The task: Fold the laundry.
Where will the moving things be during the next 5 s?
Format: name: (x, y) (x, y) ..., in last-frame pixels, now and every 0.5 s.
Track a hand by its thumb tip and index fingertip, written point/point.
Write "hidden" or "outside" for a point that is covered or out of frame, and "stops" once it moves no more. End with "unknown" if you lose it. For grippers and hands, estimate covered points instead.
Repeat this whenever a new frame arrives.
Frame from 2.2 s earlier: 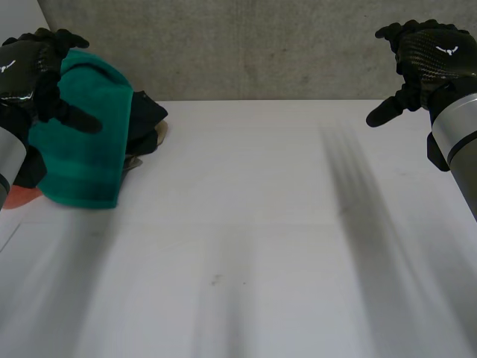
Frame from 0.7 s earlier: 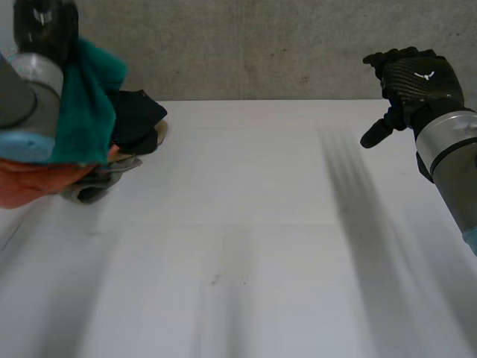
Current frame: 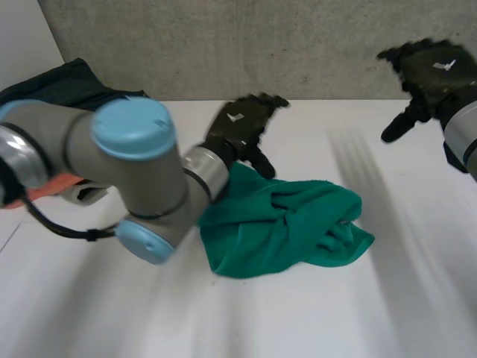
green towel: (272, 220) (272, 220) (284, 196) (287, 180) (284, 176) (279, 177) (280, 185) (281, 192) (282, 195) stops
left robot hand: (271, 176)/(288, 104) (202, 204)/(226, 162) (193, 167)/(209, 147) (186, 174)/(198, 141) (195, 185)/(210, 147) (216, 188)/(237, 153) (193, 179)/(208, 151) (171, 170)/(180, 150) (168, 181)/(176, 153) (173, 214)/(184, 185) (177, 217)/(186, 194)
right robot hand: (384, 139)/(379, 56) (334, 249)/(308, 186) (345, 186)/(329, 152) (358, 157)/(341, 108) (358, 179)/(342, 124) (352, 224)/(342, 177) (374, 196)/(364, 162) (397, 169)/(385, 146) (398, 155)/(387, 137) (387, 163)/(376, 143) (380, 173)/(369, 154)

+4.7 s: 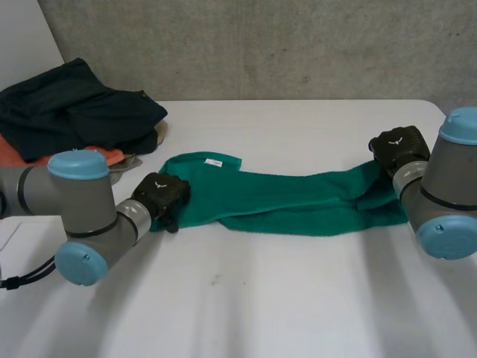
green towel: (282, 198) (285, 198) (300, 187) (301, 127) (285, 101) (280, 191) (288, 213) (292, 203) (292, 201) (332, 207) (293, 209)
left robot hand: (174, 230)/(186, 205) (179, 208)/(187, 187) (136, 139)/(145, 124) (119, 50)/(126, 41) (134, 62)/(141, 49) (143, 227)/(154, 208) (156, 205)/(168, 186) (174, 161)/(189, 119) (166, 167)/(181, 101) (168, 175)/(183, 108) (161, 174)/(176, 104)
right robot hand: (382, 169)/(372, 149) (378, 176)/(367, 157) (422, 152)/(406, 133) (462, 72)/(451, 52) (438, 82)/(429, 55) (421, 213)/(404, 191) (421, 208)/(406, 189) (417, 156)/(408, 123) (429, 230)/(411, 191) (476, 205)/(475, 177) (309, 222)/(291, 187)

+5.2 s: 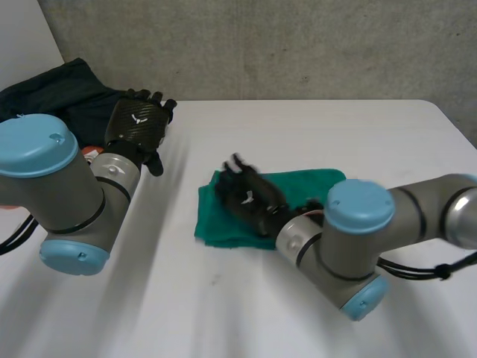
green towel: (277, 210) (273, 209) (267, 212) (268, 216) (268, 216) (268, 216) (355, 178) (434, 158) (451, 160) stops
dark navy shorts: (81, 112) (81, 112) (81, 112) (81, 112) (81, 112) (81, 112) (81, 112) (81, 112) (81, 112) (81, 112) (123, 85)
left robot hand: (158, 174)/(174, 103) (160, 174)/(177, 102) (198, 177)/(214, 106) (251, 182)/(269, 112) (245, 179)/(272, 109) (268, 191)/(311, 118) (278, 174)/(329, 92) (285, 166)/(337, 81) (272, 134)/(312, 39) (155, 118)/(171, 58) (91, 70)/(99, 51)
right robot hand: (242, 228)/(218, 190) (305, 237)/(283, 202) (272, 219)/(254, 176) (313, 208)/(299, 144) (322, 234)/(304, 172) (301, 246)/(291, 204) (386, 178)/(381, 149) (457, 168)/(459, 147) outside (373, 210)/(337, 151) (376, 211)/(341, 149)

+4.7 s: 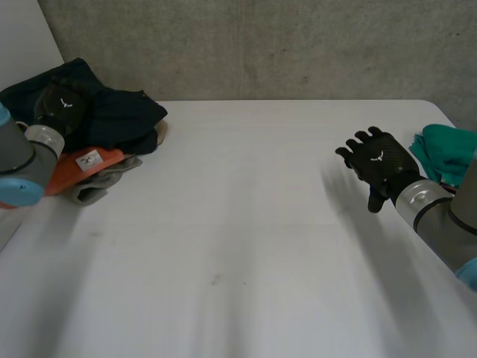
dark navy shorts: (81, 112) (151, 67) (219, 146) (246, 210) (260, 187) (297, 192) (330, 231) (330, 223) (298, 202) (279, 168) (250, 75)
left robot hand: (84, 123)/(89, 89) (96, 35)/(105, 26) (159, 104)/(175, 88) (177, 197)/(195, 168) (158, 156)/(171, 138) (167, 126)/(176, 108) (212, 219)/(222, 175) (267, 257)/(276, 222) (207, 177)/(220, 157) (170, 101)/(182, 84) (136, 56)/(149, 37)
right robot hand: (373, 210)/(337, 151) (378, 211)/(343, 149) (393, 206)/(367, 140) (346, 220)/(324, 157) (326, 157)/(306, 118) (341, 108)/(326, 89) (340, 137)/(328, 119) (345, 121)/(332, 103) (361, 131)/(343, 111) (352, 104)/(336, 84) (352, 86)/(335, 60)

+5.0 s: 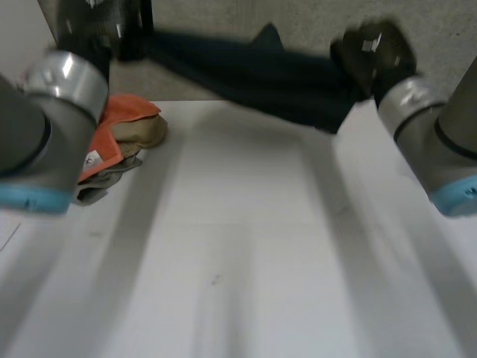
dark navy shorts: (250, 75) (257, 186) (257, 186) (256, 168) (248, 86) (240, 48) (243, 94) (255, 210) (255, 245) stops
left robot hand: (136, 56)/(149, 37) (185, 198)/(196, 160) (177, 215)/(189, 185) (153, 182)/(167, 164) (90, 2)/(104, 0) (111, 12)/(120, 0) (148, 117)/(159, 98) (169, 270)/(191, 238) (207, 238)/(232, 201) (234, 204)/(257, 175) (211, 212)/(231, 187)
right robot hand: (352, 86)/(335, 60) (339, 181)/(325, 157) (334, 204)/(318, 178) (346, 183)/(331, 157) (408, 30)/(397, 4) (377, 30)/(370, 4) (345, 107)/(335, 82) (354, 245)/(336, 223) (363, 277)/(344, 257) (359, 272)/(341, 252) (356, 269)/(338, 248)

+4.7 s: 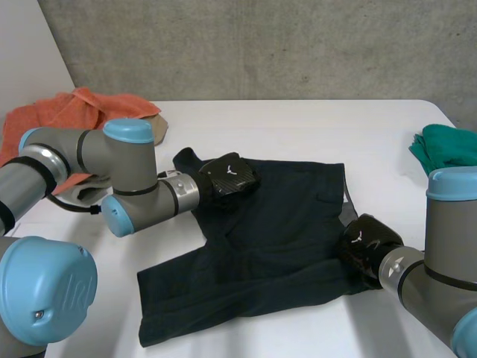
dark navy shorts: (253, 246) (252, 243) (250, 239) (252, 241) (254, 239) (257, 223) (260, 208) (260, 207) (258, 216) (257, 220) (256, 220)
left robot hand: (233, 211)/(256, 186) (197, 212)/(215, 188) (160, 214)/(174, 190) (156, 273)/(176, 245) (161, 320)/(188, 286) (174, 260)/(199, 217) (187, 199)/(210, 147) (186, 171)/(207, 108) (178, 165)/(195, 89) (188, 152)/(203, 74) (206, 187)/(222, 129)
right robot hand: (359, 272)/(341, 252) (354, 266)/(336, 245) (349, 261)/(330, 237) (357, 277)/(338, 254) (364, 291)/(346, 266) (360, 271)/(342, 237) (356, 251)/(338, 208) (312, 240)/(293, 199) (241, 234)/(219, 203) (281, 200)/(236, 134) (301, 213)/(270, 148)

